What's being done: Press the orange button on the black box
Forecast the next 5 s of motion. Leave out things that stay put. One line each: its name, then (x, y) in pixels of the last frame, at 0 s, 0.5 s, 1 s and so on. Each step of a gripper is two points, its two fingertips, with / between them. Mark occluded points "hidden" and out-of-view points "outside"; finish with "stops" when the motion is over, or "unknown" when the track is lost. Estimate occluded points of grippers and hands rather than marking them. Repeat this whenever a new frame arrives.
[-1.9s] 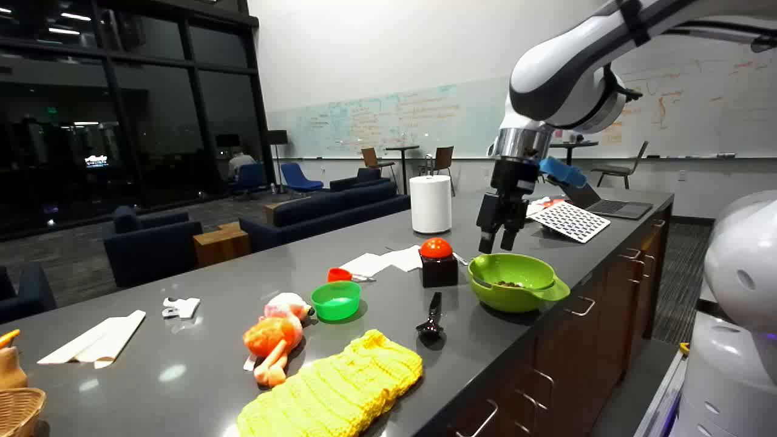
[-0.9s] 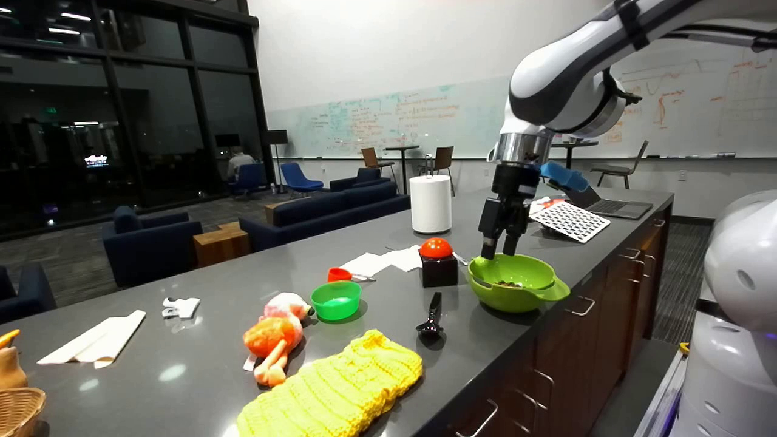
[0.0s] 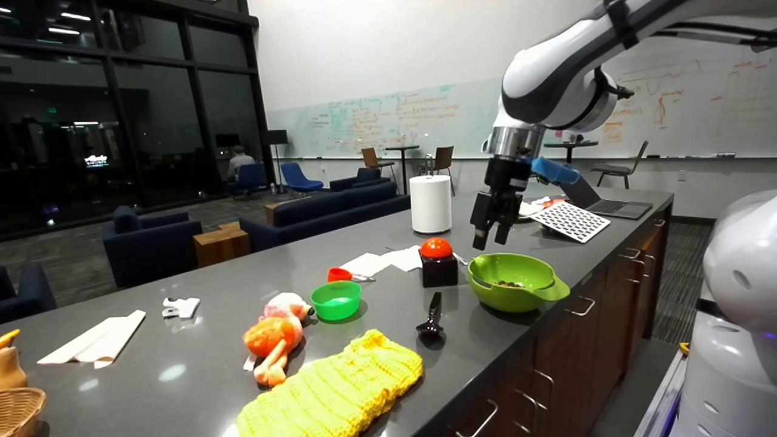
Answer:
gripper: (498, 245)/(479, 250) (470, 236)/(451, 247) (459, 236)/(440, 248) (459, 238)/(442, 250) (453, 236)/(440, 249) (441, 230)/(428, 240) (437, 231)/(429, 237) (432, 234)/(432, 234) stops

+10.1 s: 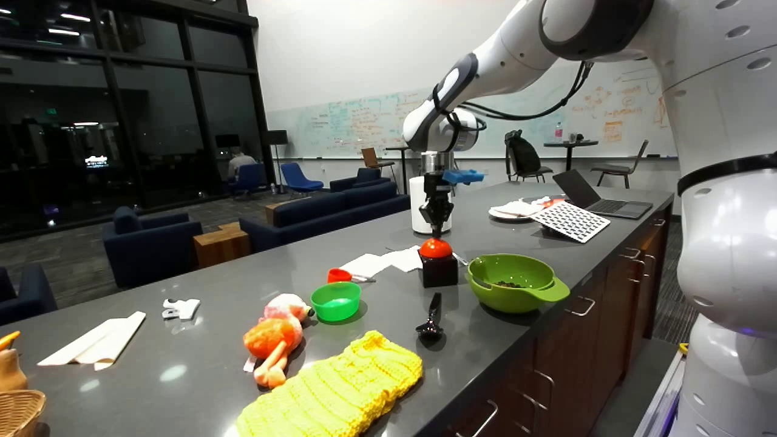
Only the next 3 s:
gripper: (437, 238)/(437, 238) (437, 238)/(437, 238) (437, 236)/(436, 236) (435, 232)/(434, 232) (434, 195)/(434, 195) (441, 186)/(436, 187) (442, 225)/(428, 233)

